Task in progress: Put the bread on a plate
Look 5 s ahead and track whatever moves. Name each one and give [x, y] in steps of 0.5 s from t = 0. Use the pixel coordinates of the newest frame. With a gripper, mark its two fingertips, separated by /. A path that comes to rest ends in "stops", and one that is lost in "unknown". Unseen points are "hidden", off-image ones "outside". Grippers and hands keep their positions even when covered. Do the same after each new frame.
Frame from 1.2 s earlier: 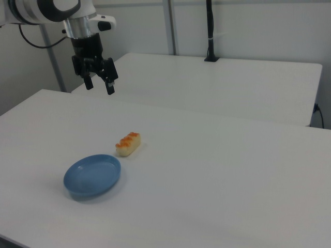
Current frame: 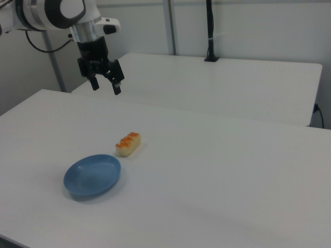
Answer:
bread roll with orange top: [128, 144] [128, 144] [128, 144] [128, 144] [128, 142] [125, 139] [109, 142] [101, 157] [93, 173] stops
gripper: [119, 94]/[99, 90] [128, 101]/[108, 97] [135, 120]/[117, 116] [141, 140]/[124, 135] [136, 146]/[124, 142] [134, 135]/[126, 133] [116, 144]/[107, 141] [99, 168]/[90, 165] [102, 173]/[89, 169] [104, 155]/[86, 149] [102, 114]/[84, 110]

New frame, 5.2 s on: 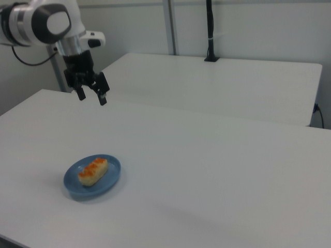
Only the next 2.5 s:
gripper: [104, 104]/[85, 100] [105, 94]/[85, 90] stops

